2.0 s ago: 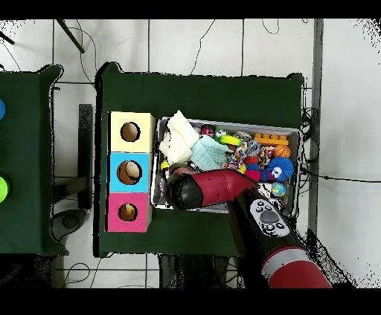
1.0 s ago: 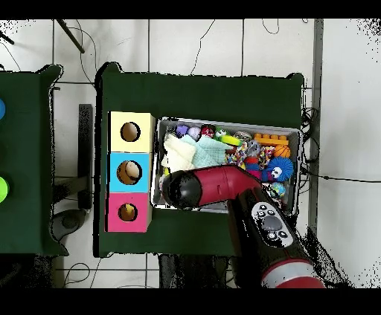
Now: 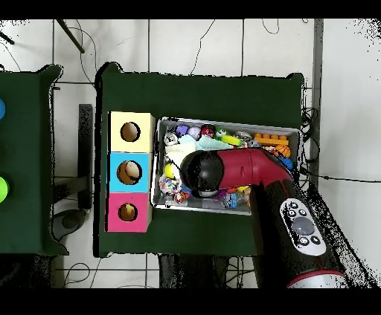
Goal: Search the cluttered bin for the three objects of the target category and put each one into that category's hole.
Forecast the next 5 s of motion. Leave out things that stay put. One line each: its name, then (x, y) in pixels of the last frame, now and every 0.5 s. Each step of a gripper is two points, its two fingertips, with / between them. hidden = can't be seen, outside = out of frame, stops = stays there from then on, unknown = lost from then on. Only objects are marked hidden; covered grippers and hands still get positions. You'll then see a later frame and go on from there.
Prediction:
cream cloth: (184, 160) (188, 157) (192, 154) (198, 149) (211, 147) (238, 154) (251, 163) (256, 167) stops
gripper: (204, 176)/(204, 176) (211, 163)/(211, 163) (221, 148)/(221, 148) (229, 140)/(229, 140) (241, 143)/(241, 143) (260, 165)/(260, 165) (270, 182)/(277, 180) (261, 183)/(275, 180) (243, 186)/(256, 182) (208, 185)/(220, 179) (178, 187)/(188, 180)

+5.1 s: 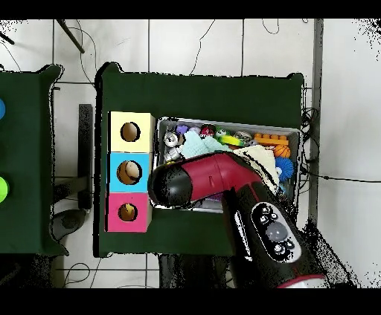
gripper: (175, 186)/(186, 179) (171, 177)/(181, 170) (180, 172)/(191, 166) (188, 168)/(198, 163) (187, 158)/(197, 154) (188, 154)/(197, 151) (190, 154)/(196, 152) (190, 154)/(196, 152) (191, 149)/(198, 146) (199, 138)/(207, 136) (219, 139)/(227, 137)

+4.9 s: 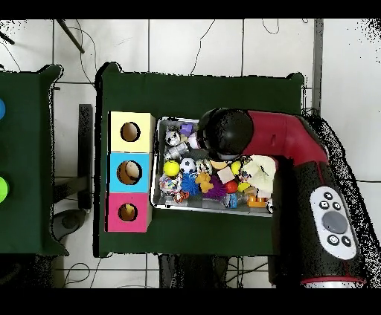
cream cloth: (260, 171) (261, 174) (263, 177) (264, 179) (263, 179) (262, 174) (261, 171) (261, 171) (261, 171) hidden (261, 171)
gripper: (218, 138)/(226, 136) (230, 146)/(238, 145) (237, 147)/(245, 146) (239, 146)/(251, 144) (231, 149)/(243, 147) (216, 157)/(227, 153) (209, 162)/(220, 158) (207, 165)/(218, 161) (208, 165)/(220, 162) (199, 165)/(211, 160) (192, 164)/(204, 160)

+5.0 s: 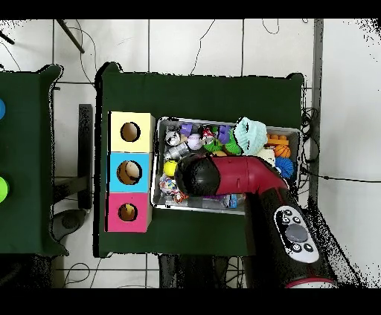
gripper: (193, 164)/(205, 160) (190, 173)/(201, 169) (185, 192)/(196, 187) (178, 211)/(189, 208) (181, 221)/(192, 221) (184, 228)/(195, 229) (181, 230)/(192, 231) (182, 216)/(193, 217) (182, 211)/(194, 211) stops

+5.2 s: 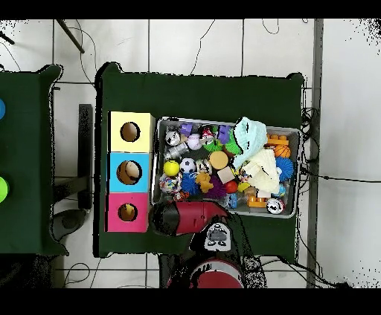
gripper: (181, 211)/(192, 211) (174, 210)/(186, 210) (173, 203)/(185, 203) (175, 195)/(187, 195) (180, 195)/(192, 195) (182, 199)/(193, 199) (182, 199)/(193, 199) (181, 198)/(192, 198) (181, 196)/(192, 196) (181, 194)/(191, 194) (185, 192)/(186, 192)

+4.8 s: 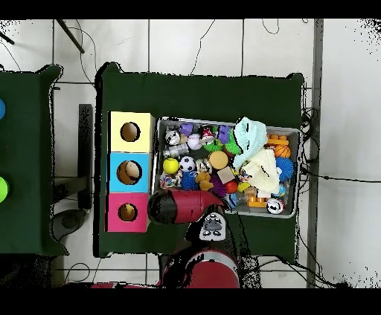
gripper: (181, 193)/(190, 193) (185, 192)/(185, 192) (183, 193)/(184, 193) (178, 194)/(178, 194) (173, 194)/(173, 194) (172, 191)/(172, 191) (170, 186)/(170, 186) (170, 181)/(170, 181) (173, 179)/(173, 179) (193, 173)/(193, 173) (198, 172)/(198, 172)

